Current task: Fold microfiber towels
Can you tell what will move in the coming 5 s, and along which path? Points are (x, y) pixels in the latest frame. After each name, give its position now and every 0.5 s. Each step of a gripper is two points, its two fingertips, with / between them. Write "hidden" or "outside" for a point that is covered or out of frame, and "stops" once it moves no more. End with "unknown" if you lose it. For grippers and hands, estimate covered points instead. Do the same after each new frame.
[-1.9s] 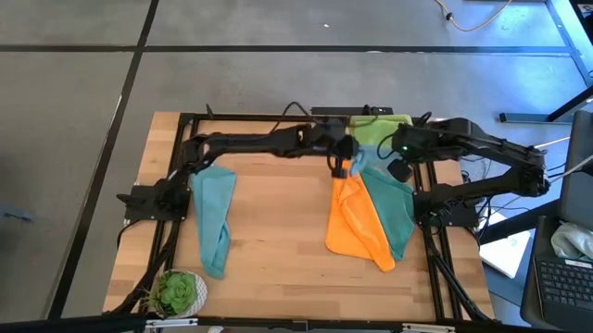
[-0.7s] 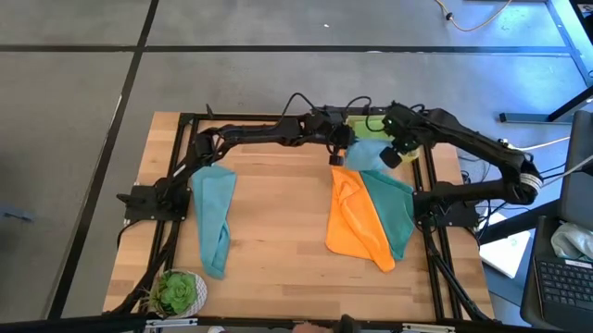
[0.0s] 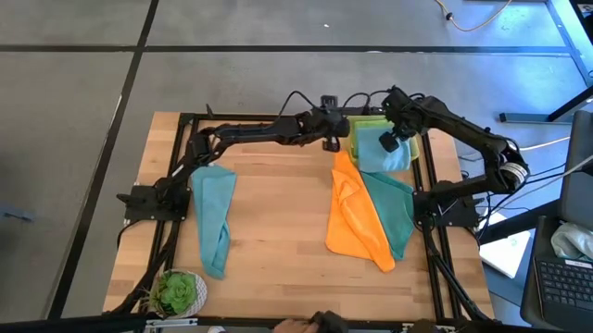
light blue microfiber towel: (382, 149) (383, 147) (380, 142) (380, 140) (380, 139) stops
robot's left gripper: (343, 117)/(343, 120) (318, 125)/(318, 128) (306, 122)/(307, 126) (286, 135)/(287, 138) (272, 160)/(272, 163) (266, 166)/(267, 169) (263, 172)/(264, 174) (257, 171)/(258, 173) (252, 164)/(253, 167) (252, 169)/(254, 172) (251, 169)/(252, 172)
robot's right gripper: (403, 133)/(403, 133) (398, 127)/(398, 127) (394, 121)/(394, 120) (395, 117)/(398, 115) (394, 119)/(403, 114) (392, 111)/(403, 104) (378, 146)/(382, 142) (366, 146)/(369, 144) (382, 117)/(384, 116) (389, 122)/(390, 122) (389, 130)/(390, 130)

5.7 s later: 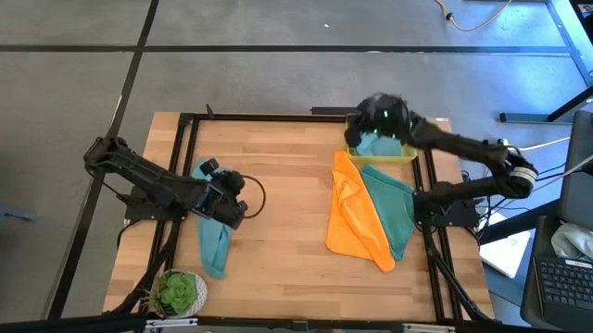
light blue microfiber towel: (213, 215) (213, 215) (213, 215) (213, 215) (229, 218) (233, 222) stops
robot's left gripper: (236, 175)/(239, 178) (211, 168)/(219, 177) (203, 174)/(212, 183) (211, 178)/(218, 187) (238, 184)/(245, 193) (256, 192)/(260, 203) (238, 176)/(244, 186) (241, 180)/(248, 188) (243, 184)/(250, 193) (246, 193)/(252, 201) (252, 187)/(257, 195)
robot's right gripper: (343, 118)/(344, 118) (315, 174)/(315, 173) (324, 205)/(323, 204) (325, 207)/(325, 206) (326, 208)/(326, 207) (331, 200)/(331, 200) (331, 200)/(331, 200) (332, 200)/(331, 199) (332, 200)/(331, 199) stops

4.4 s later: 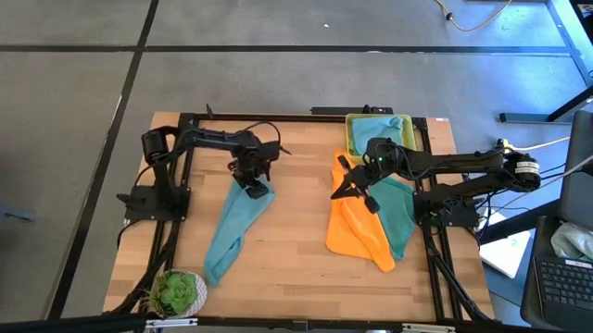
light blue microfiber towel: (236, 225) (236, 225) (236, 225) (236, 225) (236, 225) (235, 223) (233, 219) (239, 222) (254, 235) (267, 245) (265, 242)
robot's left gripper: (245, 191)/(252, 199) (249, 189)/(255, 197) (248, 189)/(253, 198) (245, 186)/(250, 195) (245, 186)/(251, 195) (241, 186)/(246, 194) (234, 192)/(234, 193) (249, 196)/(249, 196) (268, 224)/(268, 224) (272, 221)/(272, 221) (274, 215)/(274, 215)
robot's right gripper: (331, 199)/(331, 198) (330, 196)/(329, 195) (330, 196)/(329, 195) (330, 196)/(329, 195) (330, 196)/(329, 195) (330, 196)/(329, 195) (330, 196)/(330, 196) (329, 190)/(329, 190) (316, 214)/(312, 207) (309, 248)/(299, 230) (297, 252)/(301, 234)

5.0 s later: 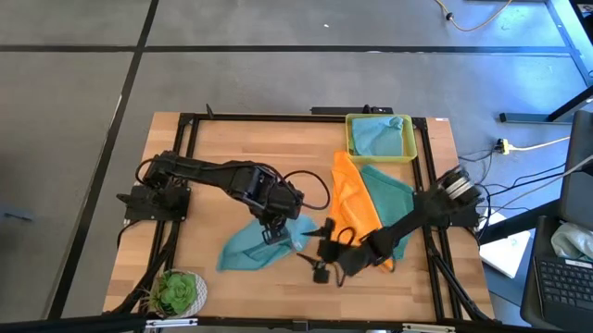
light blue microfiber towel: (265, 242) (265, 242) (265, 242) (265, 242) (265, 229) (265, 216) (267, 164) (270, 207) (271, 180) (273, 175) (277, 224)
robot's left gripper: (274, 215)/(274, 215) (273, 219)/(273, 219) (269, 228)/(269, 228) (269, 228)/(269, 228) (270, 207)/(270, 207) (240, 172)/(240, 172) (235, 150)/(235, 150) (221, 229)/(221, 229) (228, 190)/(228, 190) (219, 174)/(219, 174) (237, 268)/(237, 268)
robot's right gripper: (297, 252)/(301, 234) (286, 243)/(296, 228) (308, 237)/(315, 227) (316, 233)/(316, 233) (313, 207)/(313, 207) (302, 170)/(302, 170) (301, 148)/(301, 148) (312, 233)/(312, 233) (307, 159)/(307, 158) (306, 157)/(306, 157) (329, 257)/(329, 257)

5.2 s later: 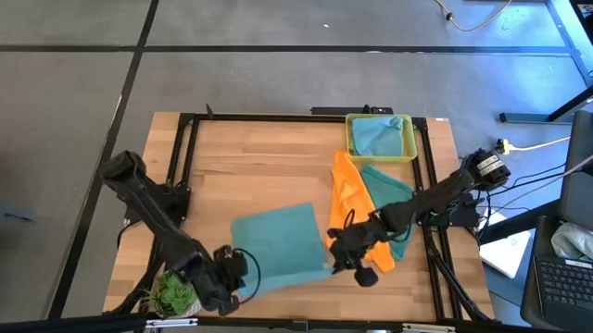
light blue microfiber towel: (279, 249) (277, 245) (277, 240) (275, 236) (274, 232) (273, 230) (273, 228) (274, 228) (279, 226) (278, 226) (274, 229)
robot's left gripper: (241, 287)/(241, 287) (234, 250)/(234, 250) (233, 233)/(233, 233) (234, 225)/(234, 225) (227, 219)/(228, 223) (234, 230)/(237, 237) (246, 223)/(248, 230) (244, 212)/(247, 219) (246, 222)/(248, 229) (251, 237)/(252, 244) (252, 250)/(254, 258)
robot's right gripper: (334, 275)/(334, 274) (319, 238)/(319, 238) (314, 218)/(314, 218) (310, 205)/(310, 205) (311, 202)/(311, 196) (310, 215)/(309, 204) (298, 223)/(296, 215) (297, 201)/(297, 195) (303, 193)/(304, 186) (301, 211)/(300, 204) (307, 239)/(307, 232)

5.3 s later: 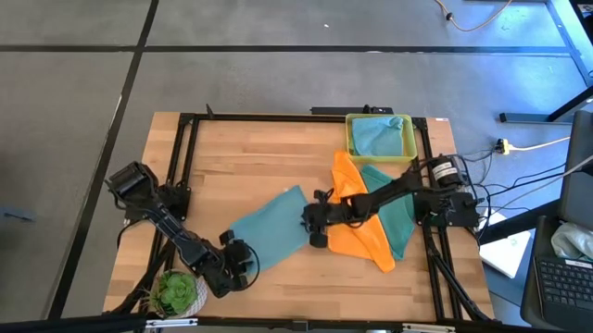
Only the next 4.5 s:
robot's left gripper: (250, 256)/(252, 263) (265, 258)/(267, 265) (249, 248)/(251, 256) (245, 252)/(246, 260) (238, 256)/(240, 264) (241, 257)/(242, 265) (241, 265)/(240, 275) (242, 258)/(241, 271) (248, 253)/(249, 267) (248, 256)/(248, 258)
robot's right gripper: (302, 224)/(303, 217) (297, 201)/(298, 194) (292, 255)/(290, 247) (282, 280)/(276, 270) (280, 275)/(275, 266) (280, 274)/(279, 274) (272, 270)/(271, 269) (268, 262)/(268, 262) (268, 254)/(268, 254) (284, 248)/(284, 248)

